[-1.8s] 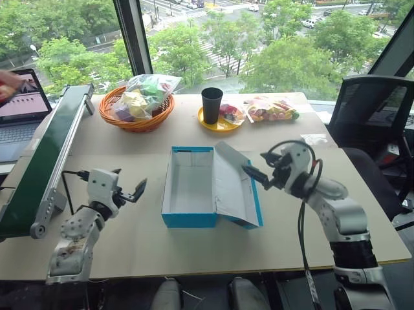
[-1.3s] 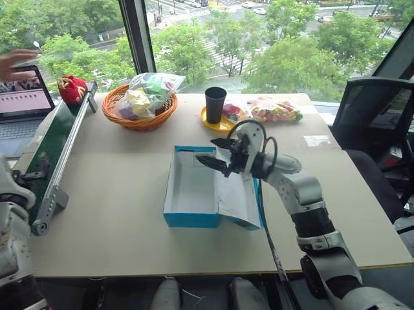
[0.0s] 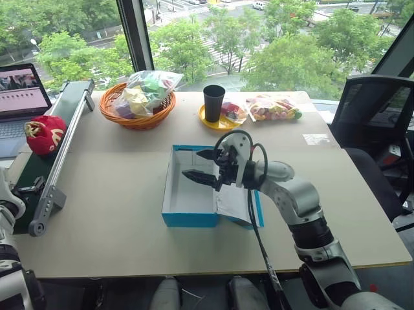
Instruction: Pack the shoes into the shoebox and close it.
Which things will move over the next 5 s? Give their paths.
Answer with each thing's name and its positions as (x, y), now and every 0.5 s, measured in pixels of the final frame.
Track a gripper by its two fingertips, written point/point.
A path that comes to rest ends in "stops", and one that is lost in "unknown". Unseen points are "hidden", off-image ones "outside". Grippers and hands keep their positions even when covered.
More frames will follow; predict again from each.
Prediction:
red shoe with cream laces: (45, 134) (32, 158) (64, 125) (122, 72) (189, 65) (215, 76) (215, 94) (198, 152) (213, 186) (208, 187) (203, 189)
blue shoebox with hinged lid: (211, 187) (211, 187) (211, 187) (210, 187) (208, 187) (208, 187) (208, 187) (210, 186) (221, 182) (217, 184) (213, 186)
left gripper: (3, 172)/(43, 178) (2, 174)/(41, 181) (42, 140)/(75, 145) (102, 94)/(130, 96) (161, 89)/(188, 94) (185, 102)/(214, 108) (163, 120)/(189, 136) (151, 147)/(171, 169) (160, 150)/(179, 172) (135, 155)/(160, 171) (110, 160)/(142, 170)
right gripper: (182, 172)/(196, 153) (184, 171)/(198, 153) (191, 161)/(203, 150) (199, 145)/(208, 142) (217, 95)/(223, 96) (225, 68)/(230, 72) (218, 87)/(224, 88) (200, 143)/(207, 138) (216, 179)/(220, 171) (206, 163)/(215, 155) (196, 148)/(211, 138)

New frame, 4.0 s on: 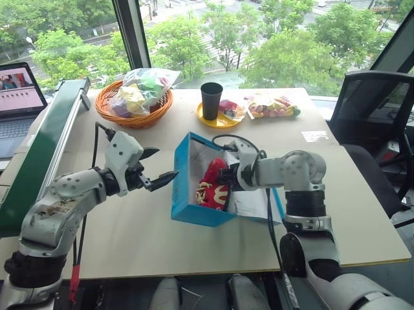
red shoe with cream laces: (213, 186) (208, 187) (203, 189) (199, 190) (199, 190) (199, 190) (199, 190) (199, 190) (202, 189) (200, 189) (196, 189)
red shoe with cream laces: hidden hidden hidden (67, 84) (59, 99) (51, 115) (40, 137) (31, 157) (55, 129) (146, 84) (203, 90)
blue shoebox with hinged lid: (221, 182) (217, 184) (213, 186) (210, 187) (210, 187) (210, 187) (210, 187) (210, 187) (213, 186) (211, 185) (208, 185)
left gripper: (160, 150)/(179, 172) (135, 155)/(160, 171) (110, 160)/(142, 170) (65, 166)/(113, 168) (10, 158)/(68, 157) (5, 150)/(48, 150) (6, 154)/(38, 153) (10, 162)/(34, 161) (37, 130)/(57, 133) (128, 88)/(144, 91) (184, 93)/(200, 97)
right gripper: (216, 179)/(220, 171) (206, 163)/(215, 155) (196, 148)/(211, 138) (187, 141)/(204, 129) (186, 160)/(201, 141) (185, 169)/(199, 148) (184, 172)/(198, 149) (185, 171)/(199, 149) (190, 129)/(204, 123) (242, 69)/(243, 95) (241, 87)/(244, 100)

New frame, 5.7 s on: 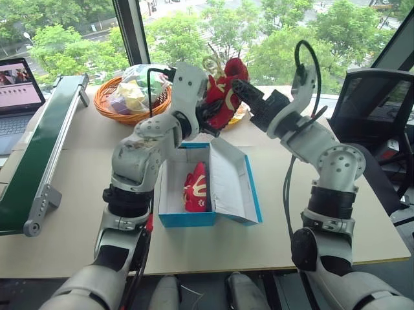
red shoe with cream laces: (224, 94) (228, 83) (220, 76) (197, 116) (181, 163) (180, 181) (177, 166) (190, 171) (184, 154) (183, 166) (177, 185)
left gripper: (207, 96)/(223, 101) (208, 88)/(226, 90) (199, 83)/(217, 87) (150, 127)/(173, 142) (141, 151)/(160, 173) (138, 169)/(157, 191) (141, 174)/(158, 197) (144, 176)/(162, 198) (143, 176)/(161, 198) (139, 177)/(157, 199) (136, 176)/(155, 198)
right gripper: (232, 82)/(235, 90) (227, 91)/(232, 96) (224, 81)/(228, 87) (203, 116)/(210, 113) (186, 158)/(194, 152) (185, 175)/(193, 167) (183, 160)/(191, 148) (195, 167)/(202, 156) (191, 149)/(201, 136) (188, 160)/(196, 148) (181, 183)/(189, 172)

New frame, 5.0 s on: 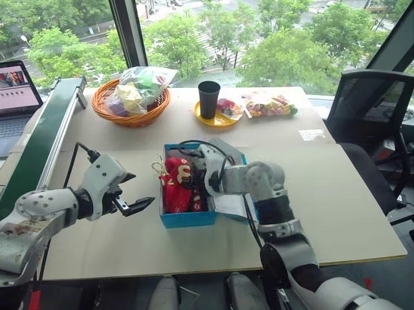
red shoe with cream laces: (177, 185) (177, 181) (175, 181) (177, 182) (176, 183) (174, 183) (171, 185) (173, 181) (176, 178) (180, 178) (181, 178)
left gripper: (136, 176)/(155, 198) (138, 172)/(158, 194) (126, 161)/(146, 182) (107, 169)/(131, 189) (107, 168)/(133, 187) (111, 170)/(135, 190) (116, 174)/(137, 195) (135, 176)/(149, 201) (153, 179)/(160, 207) (157, 178)/(160, 206) (155, 178)/(155, 206)
right gripper: (181, 183)/(189, 172) (178, 167)/(186, 162) (179, 157)/(186, 145) (154, 172)/(168, 161) (173, 196)/(162, 181) (176, 198)/(161, 183) (177, 208)/(162, 190) (208, 193)/(205, 182) (239, 179)/(247, 175) (243, 200)/(251, 197) (235, 206)/(243, 203)

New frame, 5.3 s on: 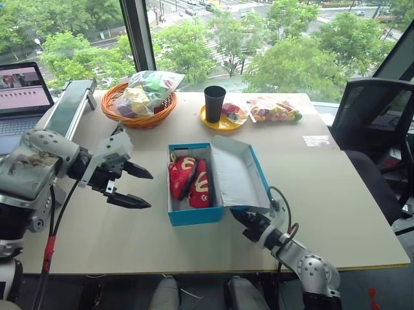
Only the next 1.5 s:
blue shoebox with hinged lid: (215, 181) (206, 174) (194, 182) (187, 186)
left gripper: (153, 178)/(152, 206) (149, 183)/(149, 210) (139, 190)/(143, 218) (145, 202)/(157, 229)
right gripper: (230, 209)/(238, 207) (238, 181)/(245, 174) (198, 170)/(206, 167) (165, 181)/(173, 178)

